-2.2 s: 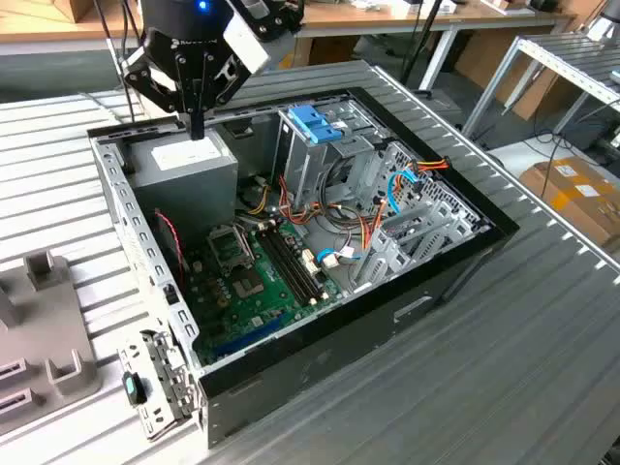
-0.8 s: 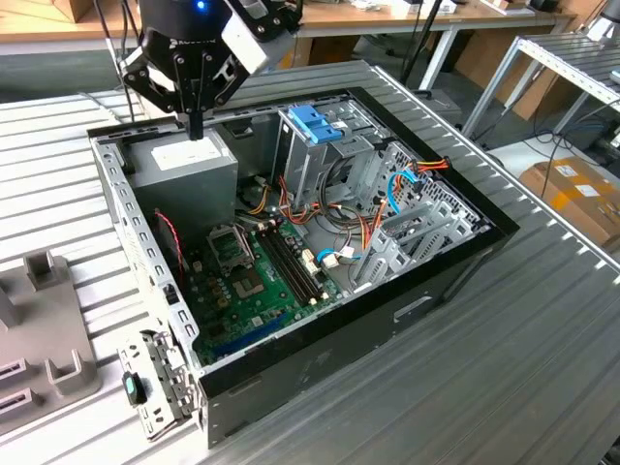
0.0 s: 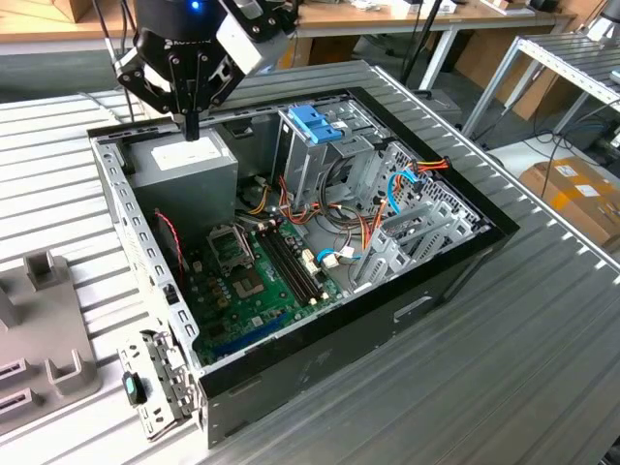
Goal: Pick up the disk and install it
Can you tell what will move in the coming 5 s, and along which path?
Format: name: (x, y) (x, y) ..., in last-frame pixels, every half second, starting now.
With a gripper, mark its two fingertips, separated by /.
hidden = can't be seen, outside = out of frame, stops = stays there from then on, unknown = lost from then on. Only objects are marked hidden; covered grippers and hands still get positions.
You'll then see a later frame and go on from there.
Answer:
gripper: (192, 139)/(191, 139) (191, 139)/(190, 139) (190, 139)/(189, 139) (188, 139)/(188, 140) (186, 140)/(185, 140) (183, 141)/(182, 141) (179, 141)/(178, 142) (175, 142)/(174, 143) (171, 143)/(171, 143) (168, 144)/(168, 144) (166, 145)/(165, 145)

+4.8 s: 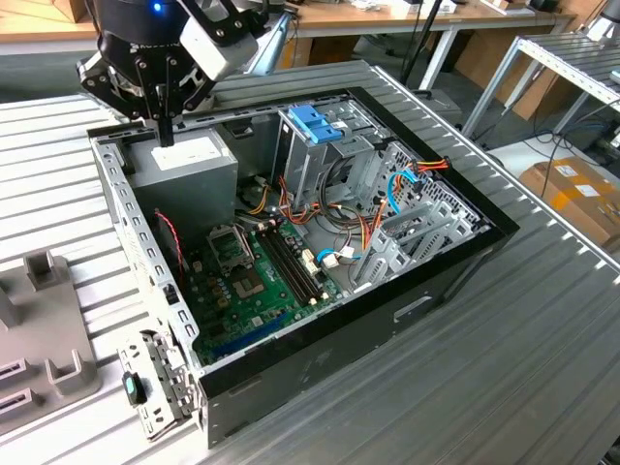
gripper: (167, 145)/(166, 145) (164, 145)/(164, 145) (162, 146)/(162, 146) (160, 146)/(160, 146) (159, 147)/(158, 147) (157, 147)/(156, 147) (155, 148)/(155, 148) (154, 148)/(153, 148) stops

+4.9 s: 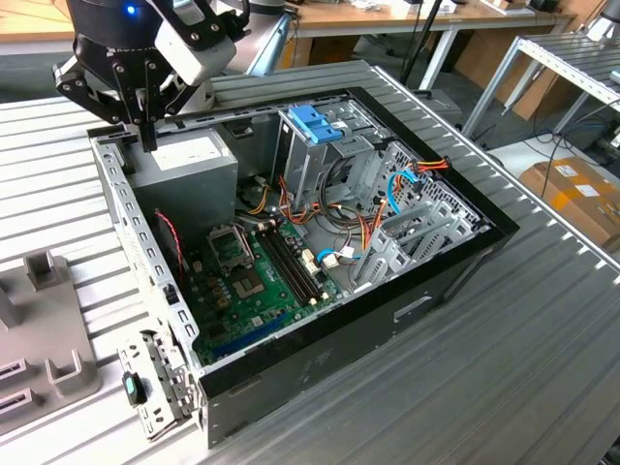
gripper: (150, 149)/(149, 149) (149, 149)/(149, 149) (148, 150)/(147, 150) (141, 151)/(141, 151) (135, 152)/(135, 153) (130, 154)/(129, 154) (125, 155)/(124, 155) (117, 156)/(116, 156) (112, 157)/(112, 157) (108, 158)/(108, 158) (106, 159)/(106, 159)

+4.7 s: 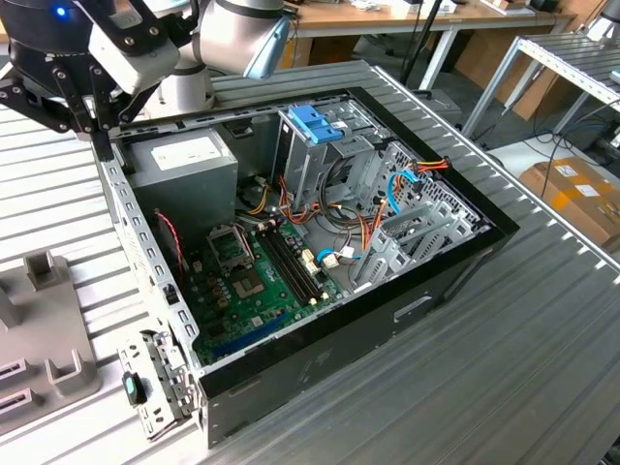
gripper: (107, 158)/(107, 158) (106, 159)/(105, 159) (105, 159)/(104, 159) (103, 159)/(103, 159) (101, 160)/(100, 160) (100, 160)/(99, 160) (99, 160)/(99, 160) (96, 161)/(95, 161) (92, 162)/(91, 162) (89, 162)/(88, 162) (84, 163)/(83, 163)

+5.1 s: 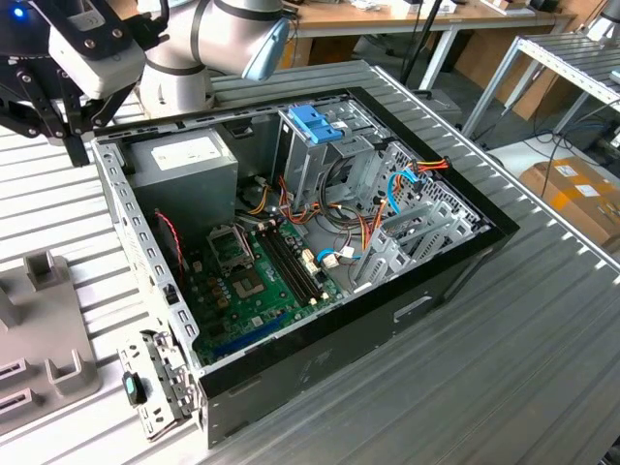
gripper: (82, 164)/(82, 164) (75, 165)/(74, 165) (70, 166)/(69, 166) (68, 167)/(68, 167) (68, 167)/(67, 167) (64, 168)/(63, 168) (63, 168)/(63, 168) (63, 168)/(62, 168) (63, 168)/(62, 168) (55, 170)/(55, 170) (48, 171)/(47, 171)

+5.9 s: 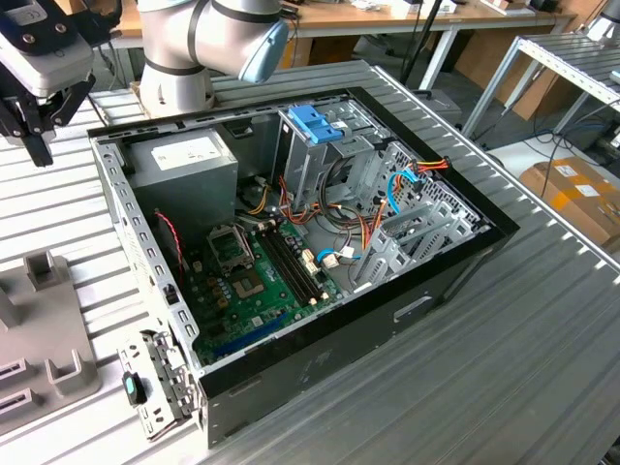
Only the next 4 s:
gripper: (45, 164)/(44, 164) (43, 158)/(43, 158) (39, 155)/(38, 156) (29, 157)/(29, 157) (14, 160)/(13, 160) (4, 162)/(3, 162) outside outside outside

